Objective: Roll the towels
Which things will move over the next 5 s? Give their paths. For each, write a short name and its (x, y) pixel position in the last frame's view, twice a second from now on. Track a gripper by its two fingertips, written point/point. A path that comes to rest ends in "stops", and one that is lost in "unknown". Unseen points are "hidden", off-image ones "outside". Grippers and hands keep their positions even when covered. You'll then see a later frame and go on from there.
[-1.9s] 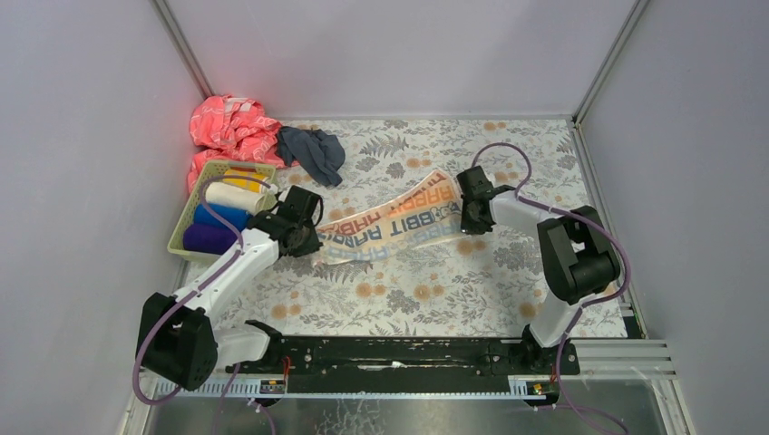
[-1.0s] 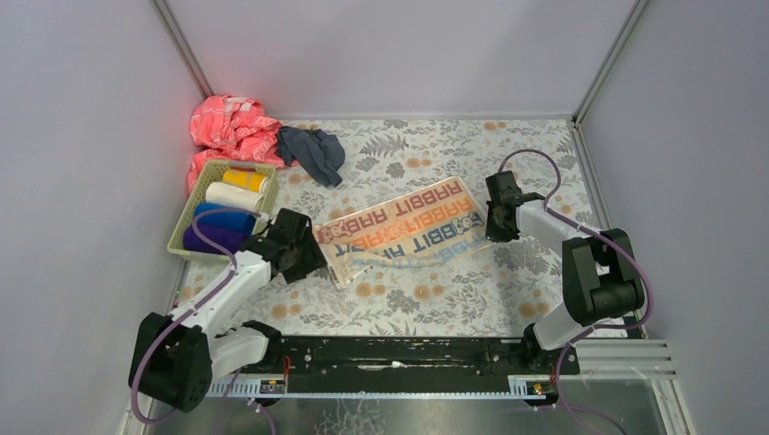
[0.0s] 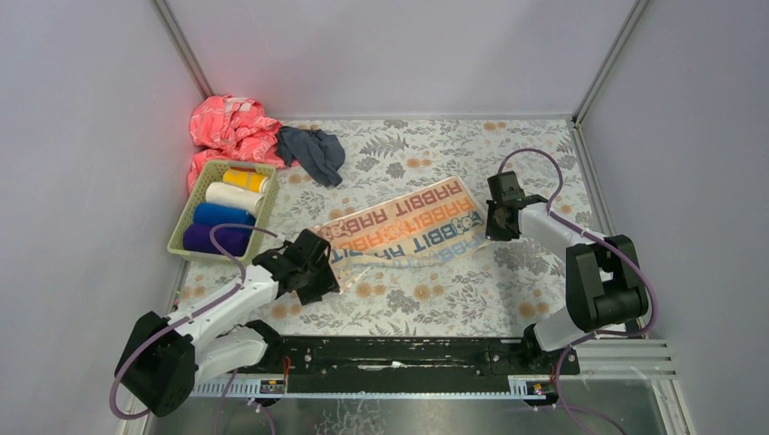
RABBIT printed towel: (402, 231) (402, 231) (402, 226) (398, 199) (398, 207) (408, 233) (405, 225) (405, 220) stops
robot's left gripper: (322, 297)/(338, 290) (327, 291)/(338, 287) (331, 284)/(332, 283) (310, 206)/(312, 206) (283, 201)/(285, 200) (310, 221)/(311, 220) (325, 191)/(326, 190) (317, 188)/(318, 188) stops
robot's right gripper: (494, 238)/(494, 238) (494, 238)/(494, 238) (495, 237)/(495, 237) (509, 178)/(509, 178) (537, 176)/(537, 176) (522, 196)/(522, 196) (503, 180)/(503, 180) (490, 173)/(496, 175) (474, 201)/(485, 206) (485, 228)/(497, 235) (484, 166)/(503, 167)

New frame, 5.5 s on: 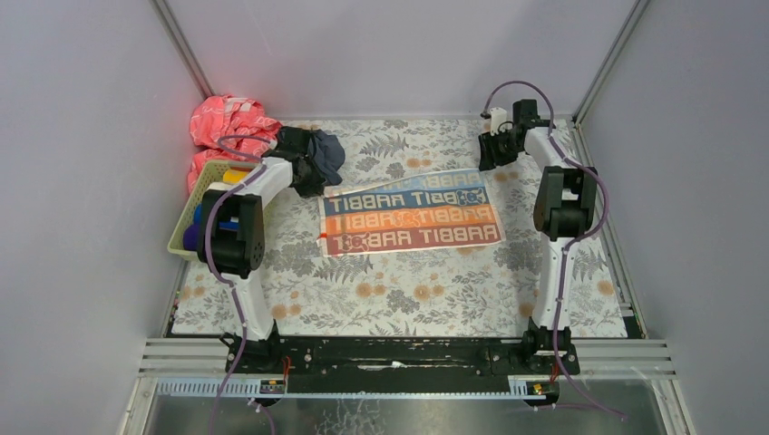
RABBIT printed towel: (410, 216) (410, 216) (408, 215) (399, 209) (397, 212) (393, 220) (392, 222) (391, 224) stops
robot's left gripper: (317, 192)/(318, 192) (317, 194)/(318, 194) (316, 191)/(317, 191) (310, 168)/(311, 168) (305, 178)/(306, 178) (297, 206)/(298, 205) (297, 224)/(298, 223) (296, 233)/(297, 232) (296, 244)/(297, 243) (292, 246)/(298, 244) (292, 232)/(309, 224)
robot's right gripper: (480, 169)/(490, 165) (476, 171)/(483, 168) (475, 171)/(476, 171) (481, 173)/(481, 173) (484, 177)/(484, 177) (478, 210)/(478, 210) (482, 215)/(482, 215) (479, 226)/(479, 226) (478, 232)/(483, 229) (470, 221)/(484, 216) (455, 230)/(469, 229)

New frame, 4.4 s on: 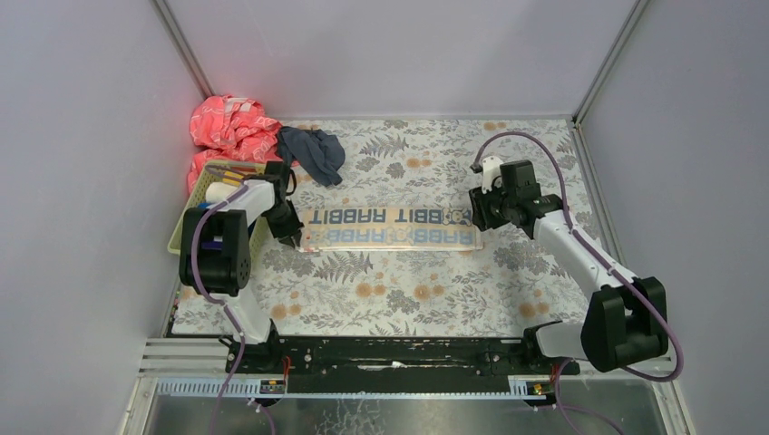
RABBIT printed towel: (390, 230) (391, 230) (395, 231) (399, 233) (400, 233) (400, 233) (400, 233) (400, 233) (422, 229) (430, 226) (435, 224)
robot's left gripper: (293, 245)/(297, 244) (283, 235)/(301, 227) (304, 245)/(320, 238) (313, 248)/(330, 236) (315, 228)/(326, 221) (310, 225)/(327, 213) (285, 224)/(310, 214) (277, 225)/(302, 216) (279, 225)/(305, 216) (286, 226)/(312, 217) (288, 227)/(314, 219)
robot's right gripper: (473, 221)/(485, 215) (459, 226)/(473, 225) (467, 232)/(481, 236) (475, 216)/(489, 222) (464, 200)/(474, 206) (478, 199)/(492, 205) (481, 220)/(495, 220) (484, 223)/(488, 223) (547, 212)/(547, 212) (493, 201)/(493, 201) (430, 215)/(430, 215)

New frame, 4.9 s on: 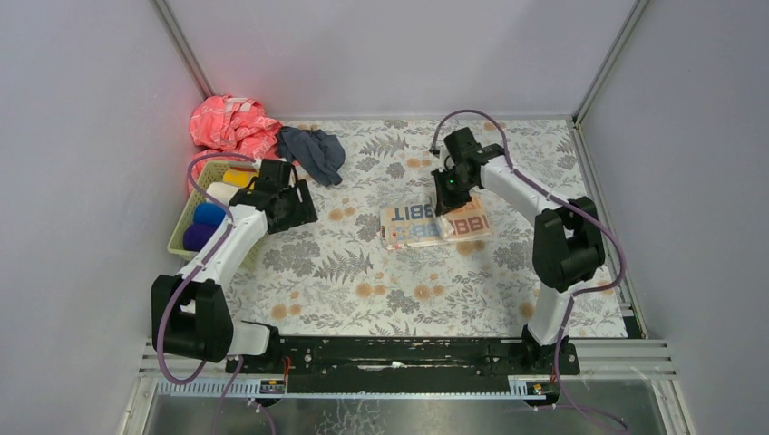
RABBIT printed towel: (436, 224) (432, 224) (429, 224) (428, 224) (426, 224) (424, 224) (415, 226) (409, 232) (405, 242) (397, 244) (389, 244)
robot's left gripper: (288, 226)/(314, 218) (289, 227)/(315, 219) (290, 228)/(316, 220) (291, 228)/(316, 221) (300, 230)/(325, 224) (364, 219)/(387, 214) (378, 233)/(387, 230) (335, 212)/(351, 209) (364, 220)/(381, 216) (369, 219)/(386, 217) (361, 203)/(383, 204)
robot's right gripper: (438, 214)/(438, 214) (418, 211)/(418, 211) (408, 215)/(408, 215) (401, 212)/(401, 212) (389, 221)/(399, 222) (433, 207)/(445, 210) (451, 234)/(460, 238) (400, 275)/(412, 278) (421, 240)/(432, 241) (410, 271)/(419, 272) (376, 278)/(388, 275)

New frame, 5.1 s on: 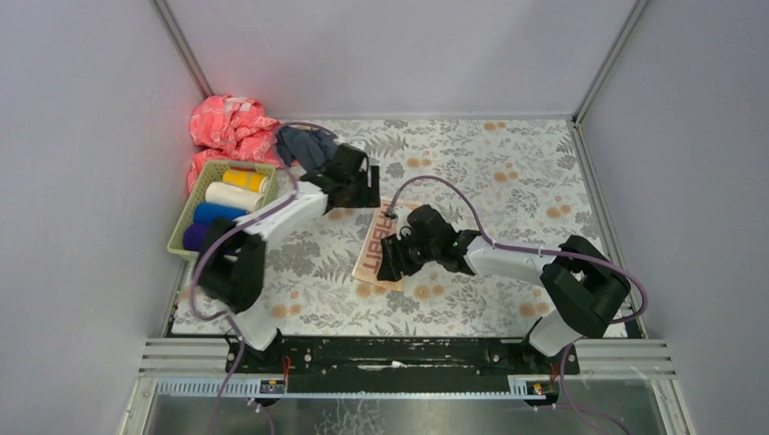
robot's left gripper: (354, 202)/(378, 201) (340, 266)/(362, 257) (347, 278)/(364, 271) (349, 277)/(361, 272) (350, 276)/(362, 271) (344, 269)/(358, 261) (330, 270)/(349, 258) (338, 275)/(355, 264) (349, 265)/(353, 263) (330, 274)/(349, 261) (336, 283)/(355, 269)
robot's right gripper: (378, 277)/(390, 270) (390, 291)/(397, 276) (394, 293)/(400, 278) (390, 291)/(397, 275) (392, 293)/(398, 280) (387, 285)/(387, 285) stops

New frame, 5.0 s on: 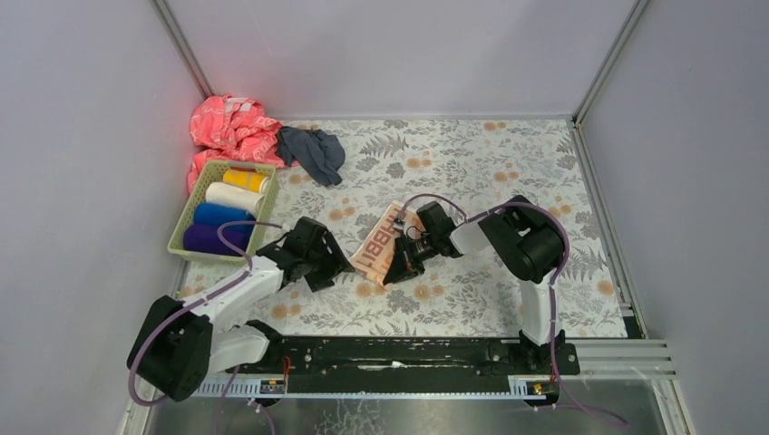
RABBIT printed towel: (386, 244) (388, 243) (392, 243) (394, 240) (397, 237) (398, 235) (398, 232) (398, 230) (379, 247) (376, 254) (376, 252)
robot's left gripper: (335, 282)/(354, 269) (344, 275)/(361, 264) (352, 267)/(365, 258) (357, 263)/(369, 254) (357, 263)/(369, 254) (357, 263)/(369, 254) (360, 259)/(372, 250) (360, 257)/(373, 248) (344, 266)/(363, 253) (329, 277)/(350, 263) (337, 274)/(356, 261)
robot's right gripper: (385, 283)/(385, 283) (385, 283)/(385, 283) (389, 275)/(395, 275) (370, 281)/(378, 276) (381, 280)/(390, 273) (387, 275)/(395, 267) (392, 272)/(399, 262) (396, 269)/(400, 261) (377, 282)/(377, 282) stops

